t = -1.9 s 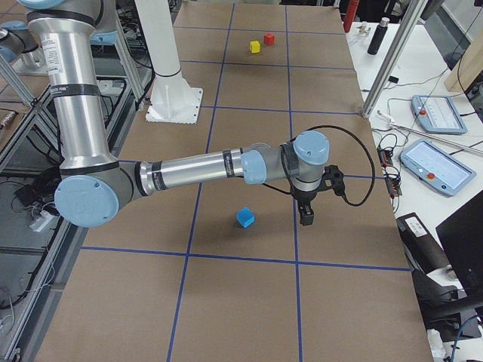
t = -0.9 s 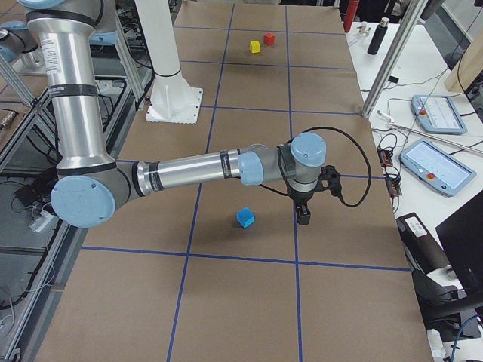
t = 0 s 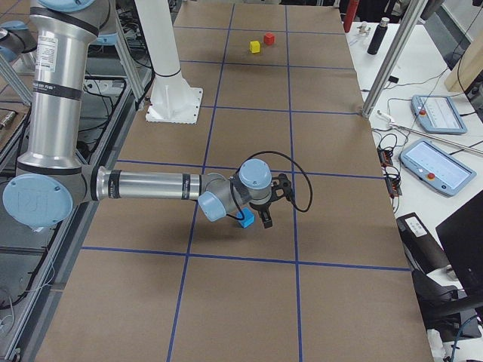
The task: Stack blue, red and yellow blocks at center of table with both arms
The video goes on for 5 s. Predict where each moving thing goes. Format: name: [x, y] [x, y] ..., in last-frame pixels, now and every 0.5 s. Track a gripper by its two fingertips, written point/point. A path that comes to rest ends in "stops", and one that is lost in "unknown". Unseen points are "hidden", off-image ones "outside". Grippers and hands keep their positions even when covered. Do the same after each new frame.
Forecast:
blue block: [245, 217] [245, 217] [245, 217] [245, 217] [246, 217] [249, 210] [267, 180] [271, 142] [275, 105] stops
robot's right gripper: [262, 200]/[270, 222] [244, 205]/[249, 226] [234, 210]/[241, 226] [234, 214]/[243, 228] [238, 212]/[247, 224] [246, 207]/[253, 217] [267, 170]/[273, 180] [274, 119]/[275, 128] [274, 101]/[274, 108] [272, 102]/[271, 109] [272, 104]/[271, 111]

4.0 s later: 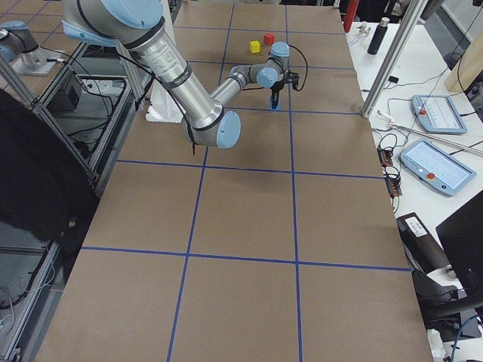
robot's left gripper: outside/[260, 0] outside/[260, 0] outside/[260, 0] outside/[260, 0] [265, 2]/[264, 7] [270, 12]/[269, 18] [271, 17]/[266, 23] [271, 25]/[263, 30] [272, 28]/[264, 33] [272, 33]/[264, 37] [272, 37]/[264, 42]
robot's right gripper: [274, 101]/[274, 108] [272, 102]/[271, 109] [272, 104]/[271, 111] [272, 104]/[271, 112] [273, 96]/[273, 108] [275, 93]/[275, 107] [274, 99]/[273, 113] [273, 104]/[272, 118] [273, 106]/[272, 120] [273, 109]/[271, 123] [272, 111]/[271, 125]

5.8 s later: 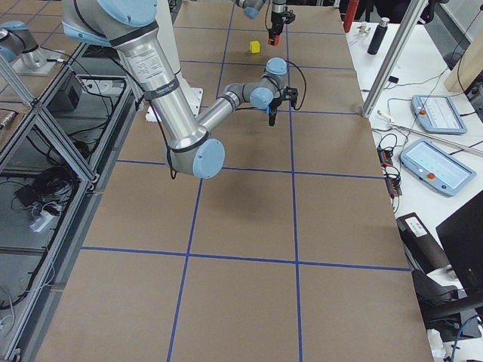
red block: [273, 39] [272, 57] [269, 81] [270, 90] [272, 96] stops
robot's left gripper: [275, 41]/[270, 43] [276, 53]/[274, 58] [270, 80]/[269, 85] [272, 91]/[272, 97] [273, 95]/[272, 101] stops
robot's right gripper: [273, 110]/[272, 124] [273, 128]/[274, 143] [275, 152]/[276, 170] [274, 157]/[276, 175] stops

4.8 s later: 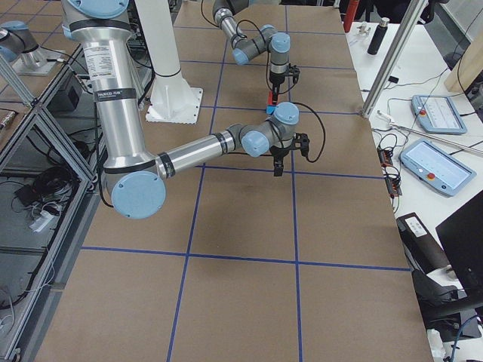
robot's left gripper: [275, 97]/[274, 104] [274, 98]/[274, 104] [275, 98]/[274, 104] [275, 94]/[273, 105] [271, 81]/[269, 91] [263, 51]/[261, 59] [257, 34]/[257, 42] [258, 34]/[260, 42] [259, 36]/[262, 44] [258, 38]/[261, 46] [255, 42]/[257, 49]

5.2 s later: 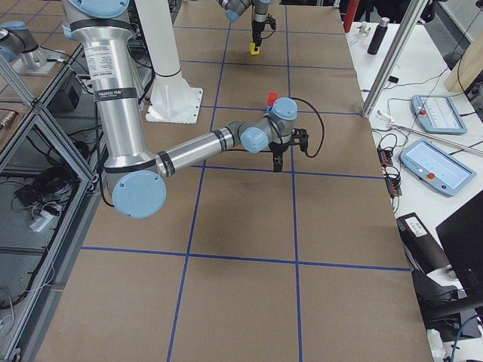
yellow block: [254, 48] [258, 50] [266, 62] [272, 78] [272, 83] [272, 88] stops
robot's left gripper: [254, 45]/[256, 50] [256, 46]/[257, 49] [266, 58]/[266, 63] [274, 77]/[274, 83] [273, 84]/[273, 90] [273, 85]/[273, 92] stops

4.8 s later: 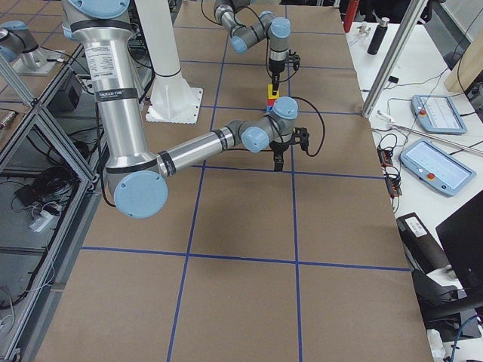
robot's left gripper: [274, 88]/[274, 94] [274, 88]/[274, 94] [274, 88]/[274, 94] [274, 88]/[274, 94] [274, 88]/[274, 94] [275, 84]/[274, 95] [273, 77]/[273, 88] [272, 46]/[269, 55] [281, 8]/[276, 16] outside outside
robot's right gripper: [275, 152]/[277, 170] [275, 152]/[277, 170] [275, 152]/[277, 170] [275, 152]/[277, 170] [275, 152]/[277, 170] [275, 152]/[277, 170] [275, 152]/[277, 170] [282, 155]/[282, 174] [284, 176]/[285, 198] [284, 190]/[287, 213] [277, 196]/[280, 219]

